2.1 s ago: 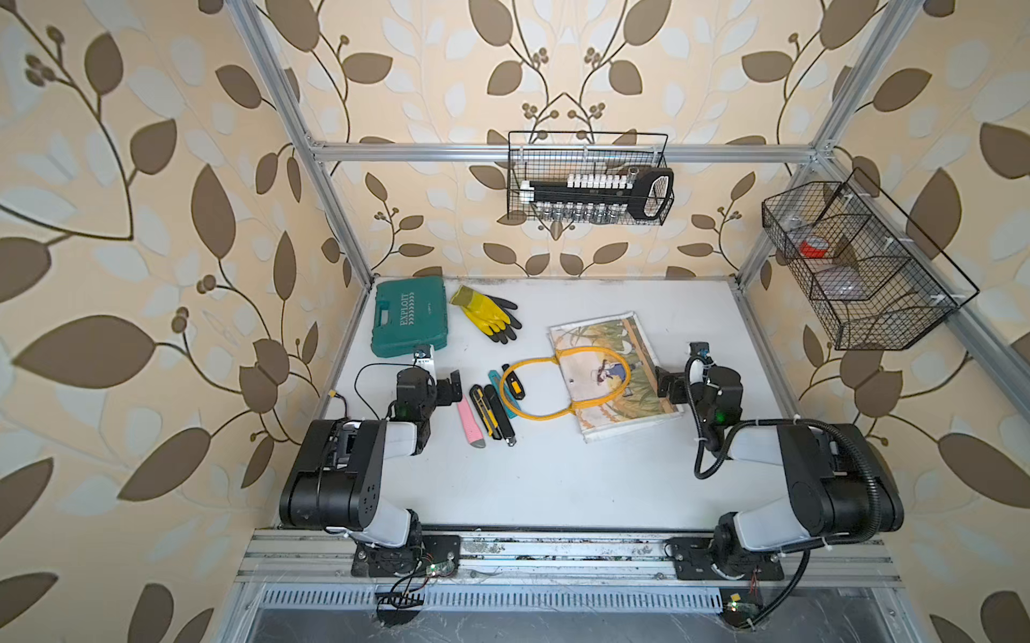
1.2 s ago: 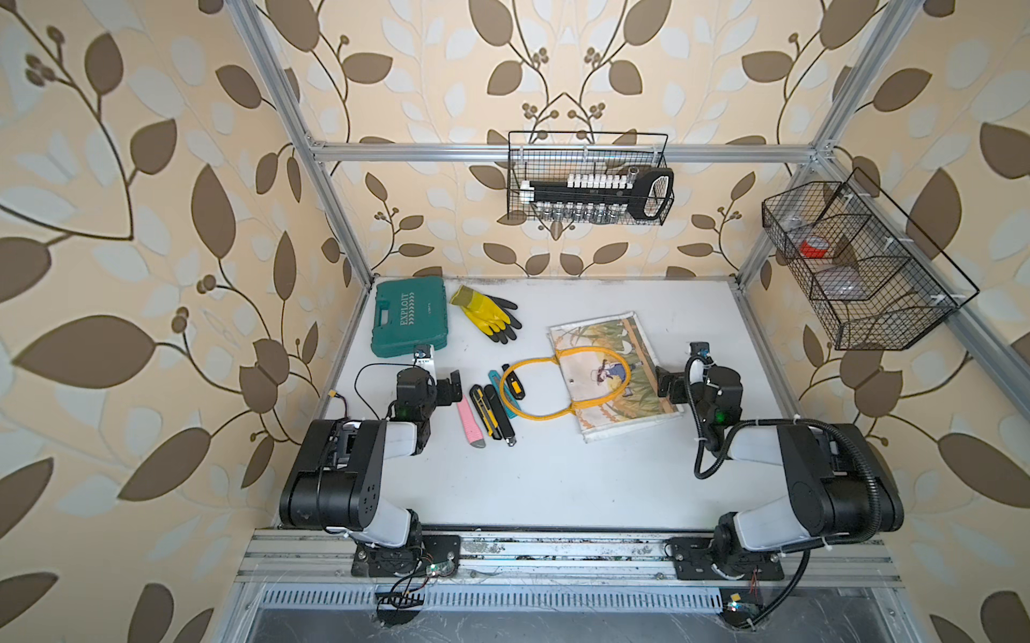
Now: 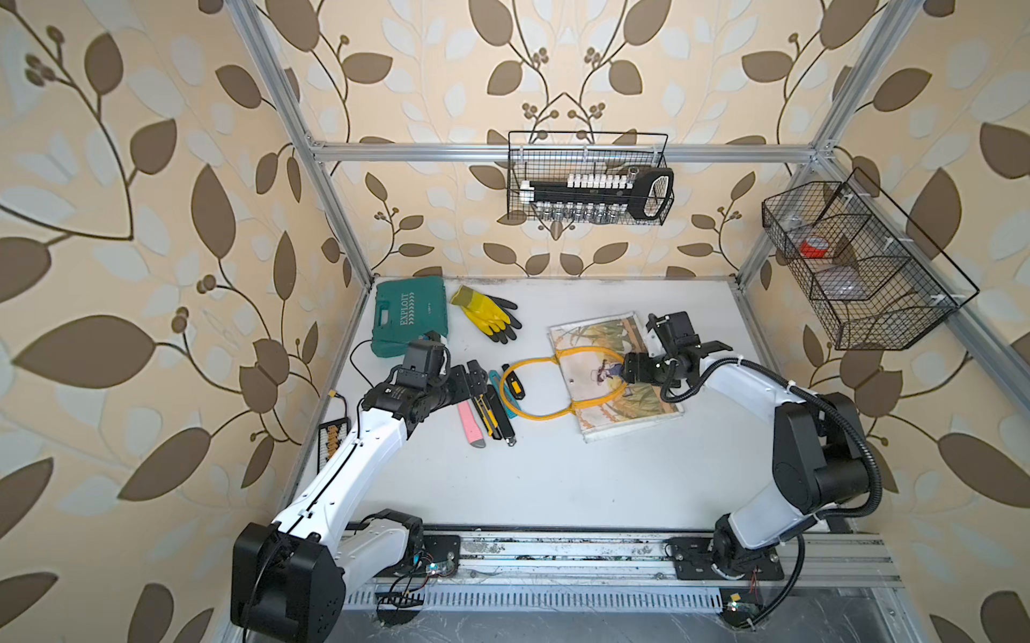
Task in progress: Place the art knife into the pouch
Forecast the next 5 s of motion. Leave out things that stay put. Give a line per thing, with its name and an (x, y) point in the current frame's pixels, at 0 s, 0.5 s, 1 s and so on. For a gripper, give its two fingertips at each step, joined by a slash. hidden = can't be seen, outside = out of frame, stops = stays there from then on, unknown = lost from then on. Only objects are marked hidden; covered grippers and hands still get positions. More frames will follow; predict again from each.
white printed pouch with yellow handles: (608, 376) (608, 376) (607, 376) (610, 371) (609, 368) (603, 367) (597, 367) (595, 365) (597, 357) (600, 377) (603, 380)
robot's left gripper: (449, 390)/(485, 376) (458, 394)/(493, 379) (462, 396)/(496, 381) (491, 393)/(521, 376) (526, 407)/(557, 389) (540, 386)/(570, 368) (535, 376)/(565, 358) (555, 388)/(572, 379) (566, 353)/(568, 353) (574, 373)/(575, 373) (588, 375)/(589, 375)
robot's right gripper: (621, 373)/(651, 376) (611, 378)/(632, 379) (619, 370)/(620, 370) (613, 307)/(614, 307) (629, 281)/(630, 281) (635, 278)/(636, 278) (640, 277)/(641, 277) (637, 280)/(639, 280) (709, 289)/(711, 289) (713, 316)/(748, 319) (647, 318)/(672, 315)

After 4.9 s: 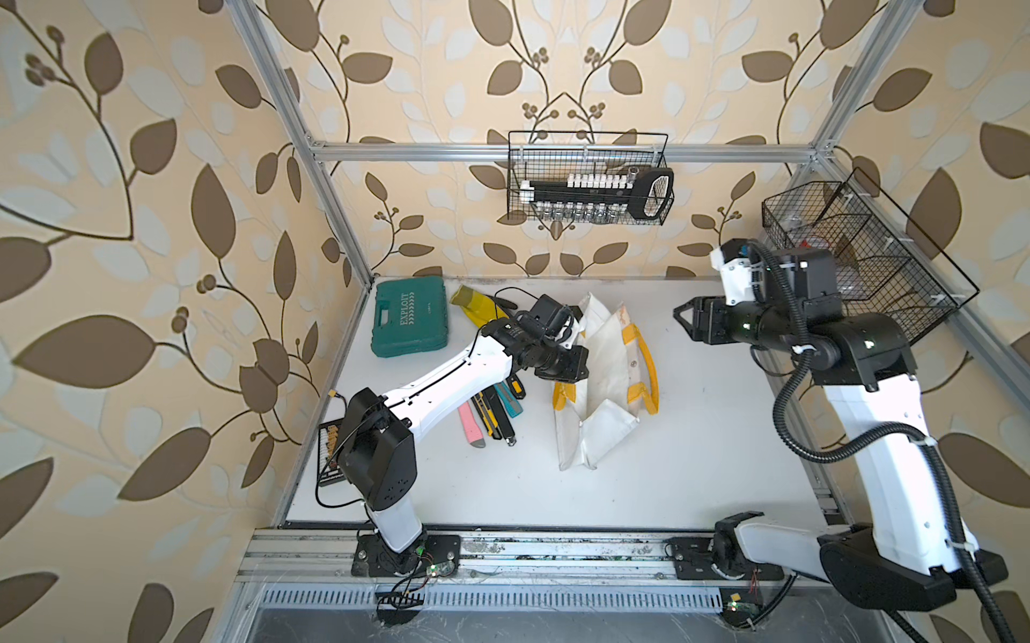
white printed pouch with yellow handles: (603, 379) (601, 384) (599, 388) (599, 394) (579, 383) (581, 376) (586, 380) (590, 396) (592, 395) (594, 382) (594, 381)
robot's left gripper: (587, 375)/(588, 376) (589, 376)/(590, 376) (588, 376)/(590, 376) (587, 374)/(588, 374) (537, 333)/(539, 333) (537, 327)/(538, 326) (584, 300)/(585, 301) (572, 286)/(593, 284) (522, 307)/(544, 307) (527, 361)/(554, 364) (538, 369)/(566, 374)
robot's right gripper: (674, 313)/(703, 312) (598, 349)/(618, 347) (580, 364)/(599, 362) (572, 389)/(590, 386) (599, 399)/(619, 392) (615, 406)/(636, 399) (609, 425)/(632, 419) (573, 443)/(595, 436) (582, 422)/(604, 419) (575, 416)/(596, 413) (574, 418)/(595, 415)

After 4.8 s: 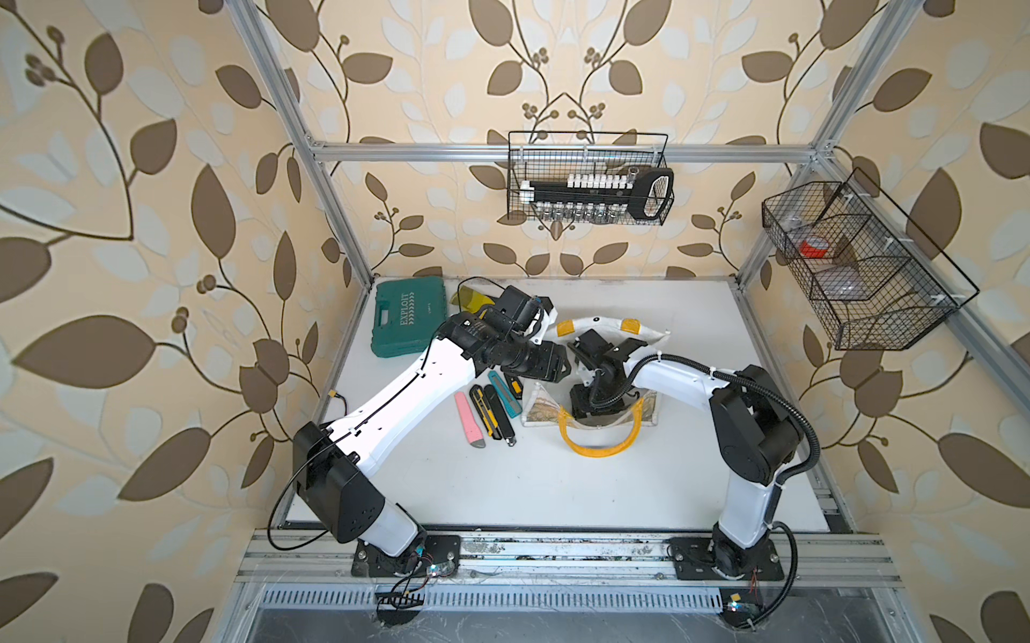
white printed pouch with yellow handles: (594, 381) (594, 381) (602, 370) (597, 358) (601, 358) (603, 361) (602, 366) (602, 367) (602, 365) (604, 359) (613, 360)
robot's left gripper: (540, 366)/(568, 370) (541, 372)/(550, 374) (535, 360)/(535, 361) (520, 333)/(521, 333) (532, 341)/(533, 341) (540, 350)/(541, 350) (544, 349)/(544, 350) (545, 350)/(546, 350) (541, 349)/(542, 349) (533, 330)/(536, 330) (509, 310)/(542, 310)
robot's right gripper: (574, 416)/(595, 414) (578, 418)/(598, 415) (626, 410)/(648, 407) (636, 402)/(659, 399) (641, 405)/(665, 402) (605, 375)/(631, 372) (615, 335)/(645, 332) (652, 345)/(685, 344) (677, 365)/(683, 365) (684, 365)/(685, 365) (694, 368)/(695, 368)

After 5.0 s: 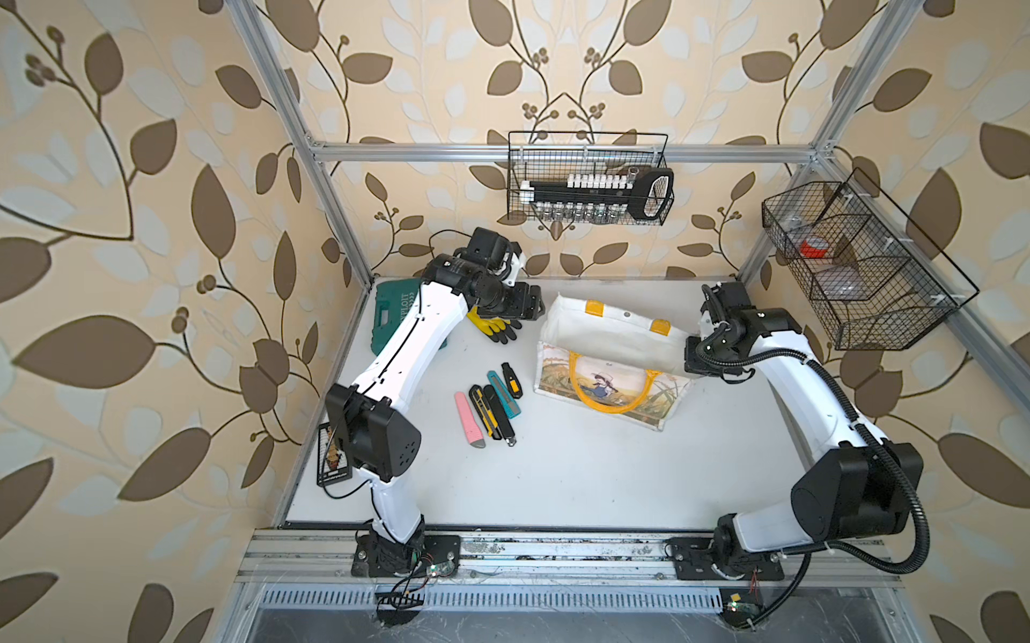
pink art knife: (470, 420) (470, 420) (470, 420) (470, 420) (468, 420) (487, 401) (538, 351) (584, 315) (604, 341) hidden hidden
robot's left gripper: (509, 309)/(542, 310) (476, 374)/(510, 374) (473, 419)/(504, 418) (452, 422)/(473, 417) (455, 424)/(475, 419) (460, 422)/(470, 420) (499, 335)/(509, 334) (592, 318)/(602, 320) (604, 358)/(614, 363) (580, 353)/(589, 358) (544, 356)/(552, 360)
robot's right gripper: (694, 368)/(695, 368) (692, 368)/(692, 368) (687, 370)/(688, 370) (685, 370)/(686, 370) (684, 369)/(685, 369) (683, 369)/(684, 369) (678, 368)/(678, 369) (667, 368)/(668, 368) (665, 367)/(666, 367) (666, 367)/(667, 367) (674, 367)/(675, 367)

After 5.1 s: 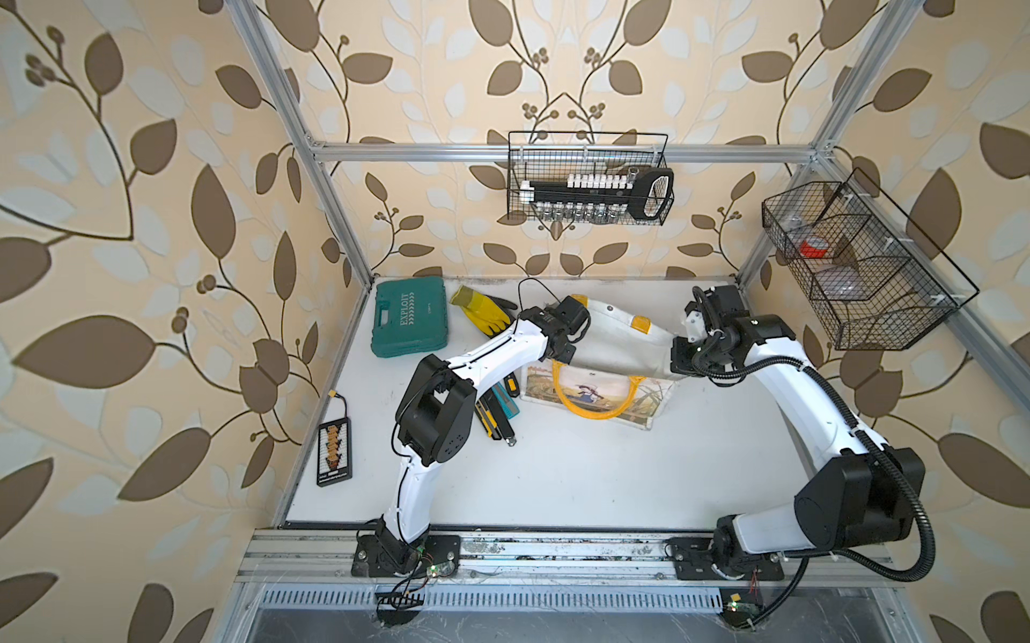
yellow and black art knife: (484, 412) (484, 412) (484, 412) (484, 412) (484, 412) (484, 412) (490, 395) (499, 364) (508, 333) hidden hidden
robot's left gripper: (543, 356)/(551, 360) (537, 351)/(561, 363) (579, 329)/(608, 339) (465, 327)/(506, 328) (448, 409)/(487, 406) (458, 422)/(494, 414) (458, 423)/(485, 418) (466, 419)/(477, 417) (486, 355)/(498, 354) (601, 334)/(612, 337) (628, 363)/(639, 367)

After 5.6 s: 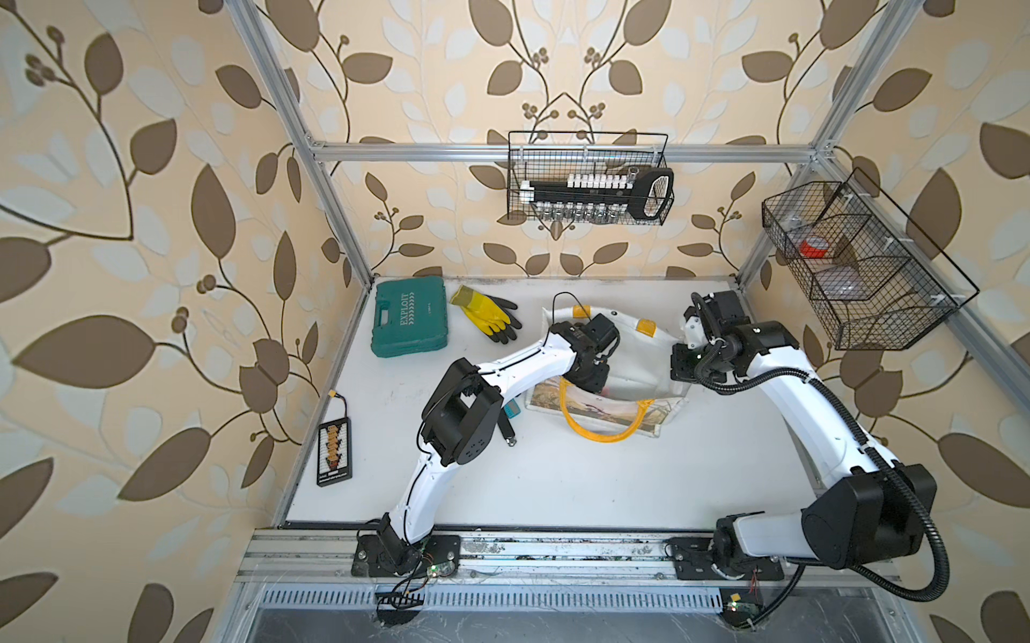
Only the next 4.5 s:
black art knife: (499, 413) (499, 413) (499, 413) (499, 413) (499, 413) (499, 413) (499, 413) (493, 418) (484, 422) (483, 399)
robot's left gripper: (583, 383)/(593, 386) (552, 376)/(562, 380) (559, 367)/(585, 375) (565, 316)/(594, 320) (461, 360)/(496, 356) (469, 403)/(500, 396) (474, 417)/(503, 411) (477, 414)/(500, 412) (478, 416)/(489, 415) (478, 399)/(488, 399)

